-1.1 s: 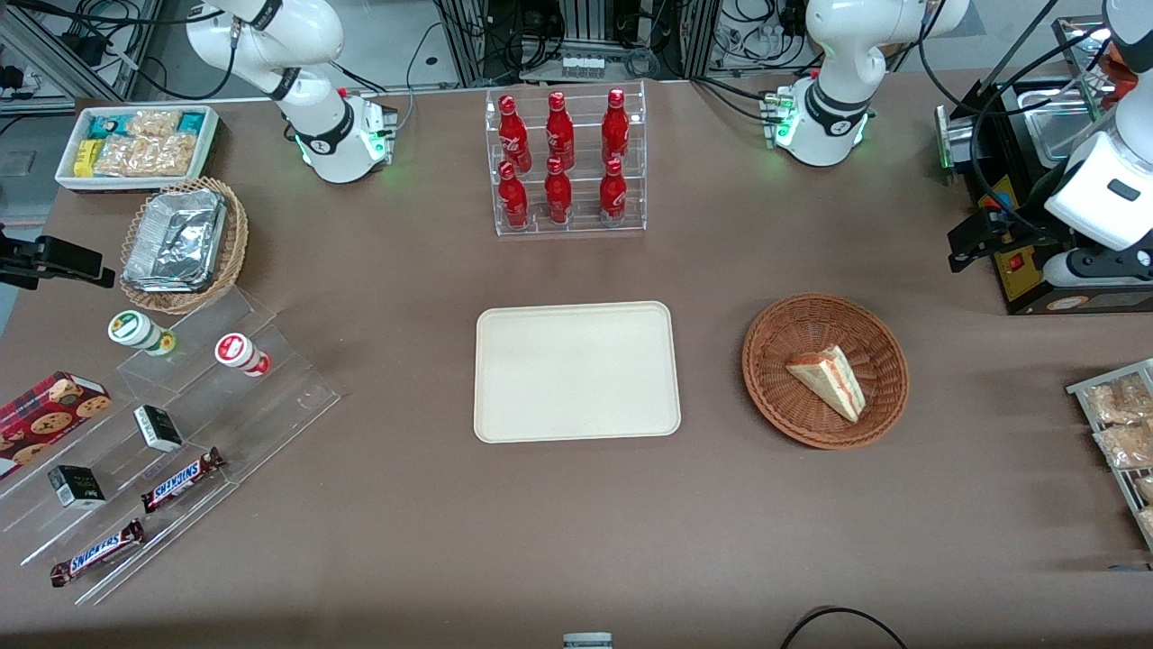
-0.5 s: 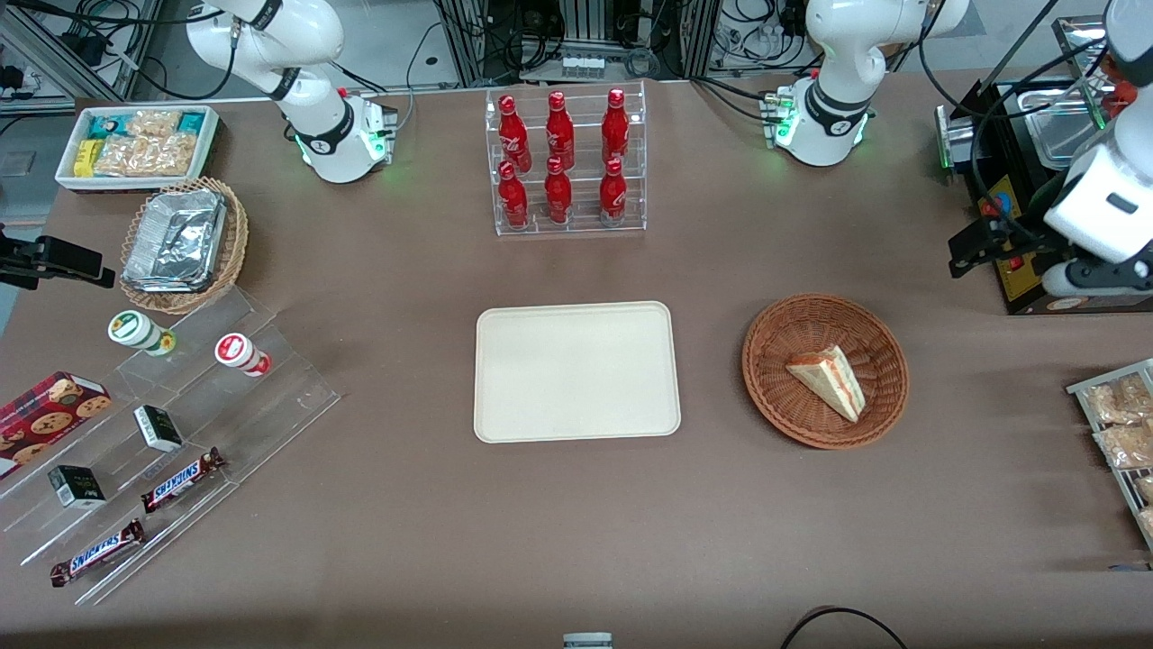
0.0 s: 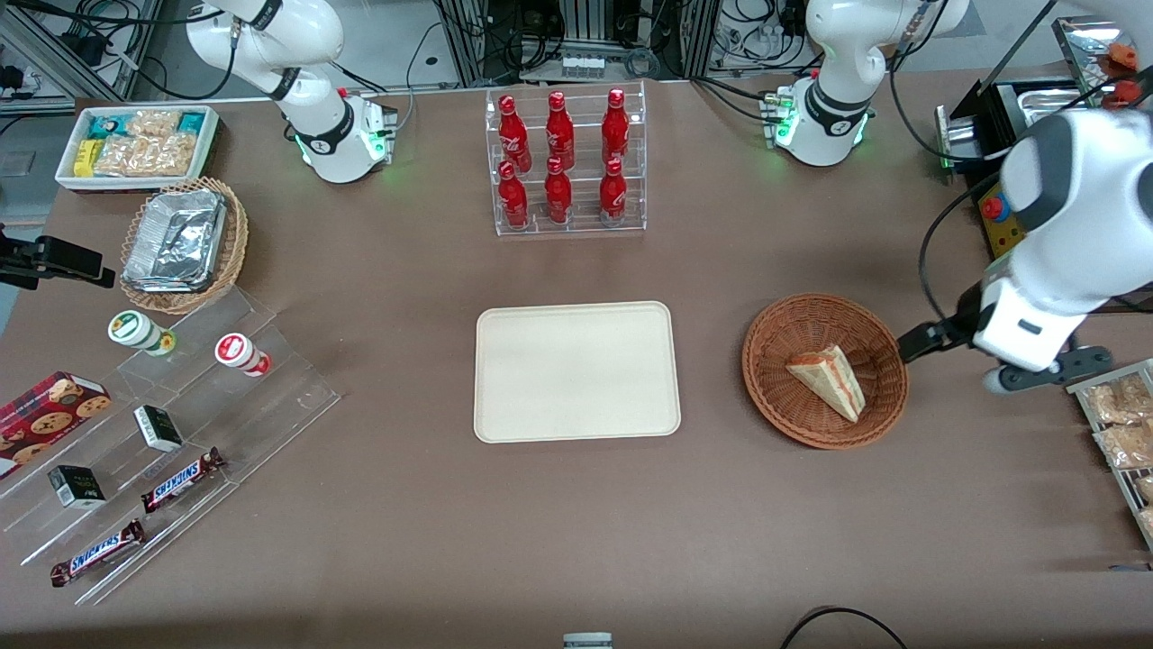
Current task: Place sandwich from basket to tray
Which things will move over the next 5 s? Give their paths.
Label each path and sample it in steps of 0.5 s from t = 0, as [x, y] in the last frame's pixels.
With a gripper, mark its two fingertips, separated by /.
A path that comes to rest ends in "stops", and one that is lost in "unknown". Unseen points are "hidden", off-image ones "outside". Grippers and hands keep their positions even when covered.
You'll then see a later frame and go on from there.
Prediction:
triangular sandwich: [829, 380] [829, 380] [829, 380] [829, 382] [830, 389] [850, 376] [750, 370] [681, 367] [619, 364] [571, 362] [571, 362]
gripper: [906, 357]/[964, 342] [840, 390]/[881, 361] [820, 389]/[855, 360] [812, 389]/[844, 362] [823, 385]/[835, 375] [851, 368]/[858, 363] [745, 346]/[754, 343] [624, 344]/[632, 343] [575, 351]/[583, 351] [566, 347]/[576, 348] [549, 347]/[594, 350]

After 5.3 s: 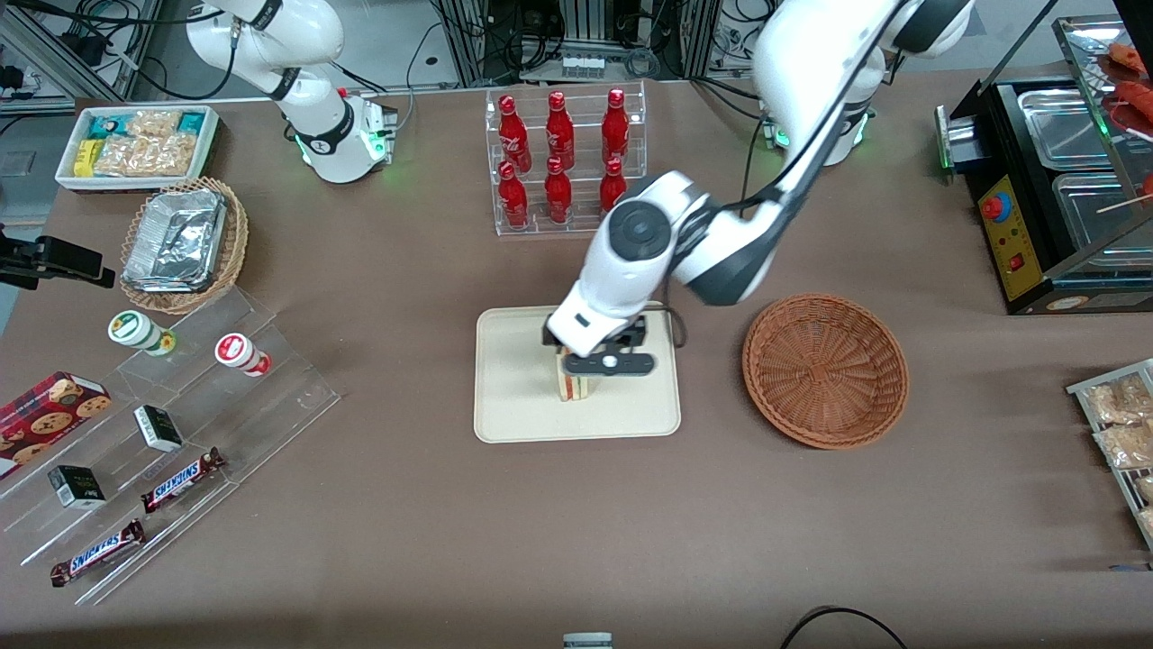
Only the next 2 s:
gripper: [560, 349]/[613, 349] [694, 347]/[755, 332] [822, 322]/[889, 312] [895, 287]/[967, 285] [968, 265]/[1045, 268]

